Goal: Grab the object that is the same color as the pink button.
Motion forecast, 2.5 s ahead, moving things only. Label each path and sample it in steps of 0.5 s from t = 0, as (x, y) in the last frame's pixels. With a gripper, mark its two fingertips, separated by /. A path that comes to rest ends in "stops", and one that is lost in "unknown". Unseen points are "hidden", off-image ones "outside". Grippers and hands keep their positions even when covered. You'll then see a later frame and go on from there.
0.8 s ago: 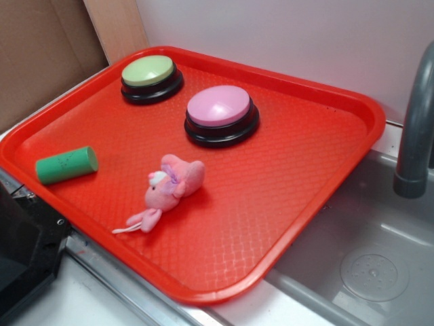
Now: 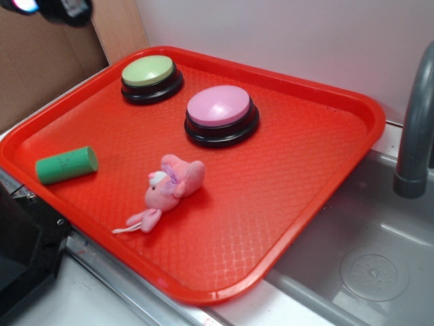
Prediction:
pink plush bunny: (170, 187) (170, 187) (170, 187) (165, 178) (155, 134) (124, 40)
robot's right gripper: (36, 1)/(77, 7) (133, 101)/(177, 118) (158, 175)/(200, 197) (160, 189)/(193, 205) (145, 139)/(171, 149) (109, 29)/(133, 30)

